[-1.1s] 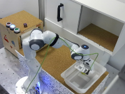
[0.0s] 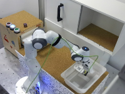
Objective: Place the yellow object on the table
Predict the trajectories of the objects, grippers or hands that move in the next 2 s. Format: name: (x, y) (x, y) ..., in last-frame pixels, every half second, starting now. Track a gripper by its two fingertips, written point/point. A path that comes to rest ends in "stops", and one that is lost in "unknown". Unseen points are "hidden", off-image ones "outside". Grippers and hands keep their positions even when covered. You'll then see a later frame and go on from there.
small yellow object: (84, 73) (84, 71) (84, 69) (83, 62) hidden
gripper: (87, 73)/(81, 69) (87, 72)/(84, 70) (87, 70)/(85, 69) (86, 62)/(84, 61) (78, 58)/(76, 56)

